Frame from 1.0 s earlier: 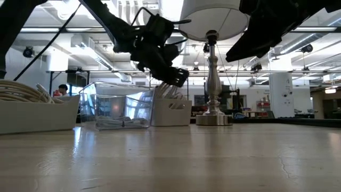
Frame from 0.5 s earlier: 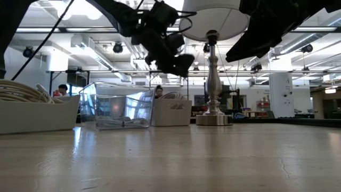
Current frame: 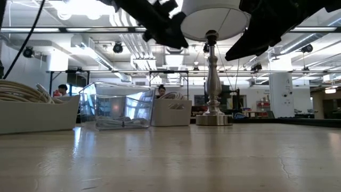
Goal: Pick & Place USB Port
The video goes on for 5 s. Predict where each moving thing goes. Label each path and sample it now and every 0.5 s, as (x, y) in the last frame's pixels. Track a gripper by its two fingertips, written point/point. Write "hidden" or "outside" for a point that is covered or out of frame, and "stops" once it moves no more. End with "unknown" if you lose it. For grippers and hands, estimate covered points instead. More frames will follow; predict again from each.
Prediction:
robot's left gripper: (178, 47)/(185, 46) (143, 40)/(147, 39) (112, 42)/(114, 40) (103, 44)/(103, 40) (101, 51)/(100, 49) (101, 52)/(99, 51) (98, 52)/(97, 52) (94, 53)/(93, 53) (92, 55)/(91, 54) (91, 62)/(90, 61) (91, 63)/(90, 61)
robot's right gripper: (227, 57)/(226, 59) (226, 56)/(225, 58) (220, 38)/(219, 39) (237, 18)/(234, 22) (261, 21)/(257, 25) (262, 29)/(259, 32) (259, 31)/(258, 33) (266, 29)/(265, 30) (265, 35)/(264, 35) (259, 57)/(259, 57) (259, 57)/(259, 58)

